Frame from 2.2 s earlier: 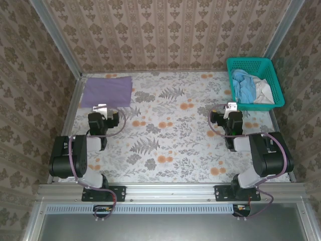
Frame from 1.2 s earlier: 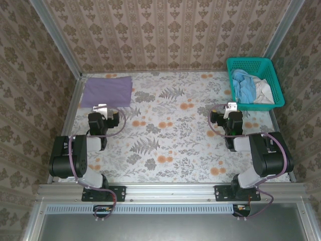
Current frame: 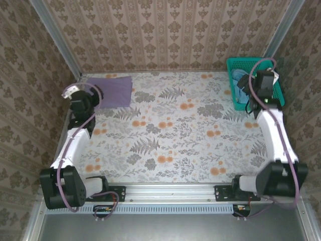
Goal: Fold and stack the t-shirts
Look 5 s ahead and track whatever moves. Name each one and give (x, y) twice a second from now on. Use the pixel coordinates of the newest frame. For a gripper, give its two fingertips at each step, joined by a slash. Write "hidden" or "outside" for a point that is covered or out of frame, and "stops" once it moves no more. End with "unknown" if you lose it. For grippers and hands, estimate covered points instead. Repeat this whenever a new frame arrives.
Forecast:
light blue t-shirt: (244, 86) (244, 86) (244, 86) (218, 68) (192, 49) (147, 110) (146, 119) (146, 119) (146, 119) (155, 109) (172, 85)
robot's left gripper: (80, 100)/(94, 88) (117, 110)/(134, 107) (117, 100)/(134, 98) (120, 103)/(138, 103) (94, 100)/(115, 97) (104, 106)/(124, 105) (133, 133)/(147, 134) (147, 146)/(159, 148) (150, 141)/(152, 142) (147, 116)/(147, 116) (121, 52)/(121, 52)
robot's right gripper: (246, 81)/(261, 92) (244, 85)/(255, 96) (242, 87)/(243, 88) (245, 33)/(246, 34) (191, 24)/(193, 25) (185, 82)/(197, 90) (181, 116)/(188, 121) (174, 119)/(181, 123) (176, 118)/(178, 119) (185, 98)/(185, 98) (230, 47)/(230, 47)

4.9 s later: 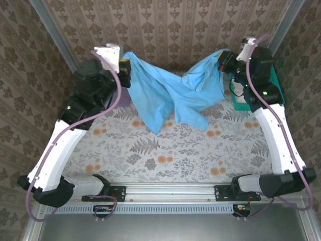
light blue t-shirt: (174, 91) (173, 82) (176, 85) (189, 99) (207, 122) (203, 134) (203, 134) (203, 134) (203, 134) (197, 128) (172, 102)
robot's left gripper: (127, 59)/(127, 59) (106, 39)/(106, 39) (125, 47)/(125, 47) (128, 64)/(128, 64) (135, 108)/(137, 108) (132, 114)/(142, 116) (137, 134)/(148, 131) (146, 137)/(155, 135) (149, 137)/(152, 136) (150, 118)/(150, 118) (129, 77)/(129, 77)
robot's right gripper: (221, 54)/(221, 54) (255, 38)/(256, 38) (235, 51)/(236, 51) (238, 55)/(239, 55) (213, 54)/(221, 59) (212, 94)/(225, 101) (231, 144)/(238, 154) (235, 146)/(240, 154) (238, 152)/(239, 154) (234, 132)/(234, 132) (235, 85)/(235, 86)

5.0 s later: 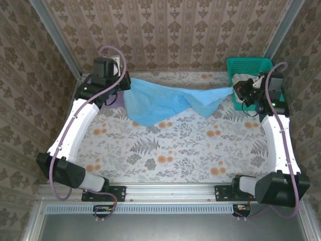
light blue t-shirt: (170, 100) (172, 82) (172, 100) (173, 111) (175, 116) (175, 116) (175, 116) (175, 116) (173, 118) stops
robot's left gripper: (128, 78)/(128, 78) (130, 51)/(130, 51) (131, 95)/(133, 95) (101, 123)/(117, 122) (121, 124)/(133, 121) (131, 125)/(142, 123) (134, 137)/(140, 137) (132, 142)/(133, 142) (123, 147)/(124, 147) (113, 151)/(119, 146) (114, 113)/(123, 106)
robot's right gripper: (234, 86)/(234, 86) (228, 51)/(228, 52) (228, 83)/(228, 83) (226, 136)/(233, 145) (210, 131)/(217, 136) (206, 132)/(213, 136) (206, 132)/(212, 136) (207, 134)/(211, 137) (209, 138)/(210, 139) (209, 140)/(211, 141) (209, 134)/(213, 137)

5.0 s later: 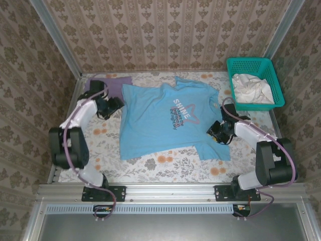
light blue t-shirt: (173, 119) (173, 119) (173, 119) (172, 119) (172, 119) (171, 121) (167, 127) (164, 131) stops
robot's left gripper: (113, 114)/(121, 107) (123, 108)/(130, 104) (124, 106)/(124, 106) (113, 109)/(118, 106) (128, 109)/(135, 108) (129, 143)/(134, 142) (120, 146)/(125, 145) (119, 134)/(129, 131) (124, 131)/(135, 129) (122, 135)/(133, 134) (121, 137)/(132, 136)
robot's right gripper: (209, 135)/(213, 138) (209, 133)/(212, 137) (209, 134)/(212, 137) (213, 135)/(216, 138) (210, 134)/(214, 138) (203, 143)/(207, 146) (199, 155)/(205, 158) (198, 106)/(207, 112) (195, 83)/(201, 86) (189, 89)/(195, 91) (192, 92)/(192, 92)

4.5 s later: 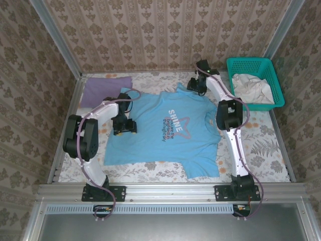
robot's right gripper: (189, 89)/(195, 91) (192, 92)/(192, 92) (194, 91)/(194, 91) (187, 115)/(188, 115) (195, 112)/(201, 115) (196, 117)/(199, 119) (195, 117)/(198, 119) (195, 115)/(198, 117) (196, 116)/(197, 116) (199, 95)/(200, 95) (205, 78)/(205, 78)

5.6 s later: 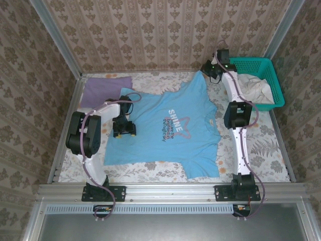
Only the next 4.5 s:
robot's left gripper: (121, 138)/(132, 136) (120, 133)/(133, 131) (119, 124)/(131, 121) (108, 131)/(119, 127) (114, 138)/(122, 134) (119, 141)/(128, 138) (122, 134)/(135, 129) (113, 150)/(120, 147) (109, 163)/(114, 160) (110, 160)/(115, 155)
robot's right gripper: (201, 70)/(202, 70) (205, 69)/(210, 73) (207, 82)/(212, 85) (215, 104)/(225, 109) (202, 126)/(206, 130) (210, 126)/(214, 129) (218, 118)/(224, 124) (207, 154)/(212, 159) (205, 164)/(211, 168) (203, 162)/(209, 167)

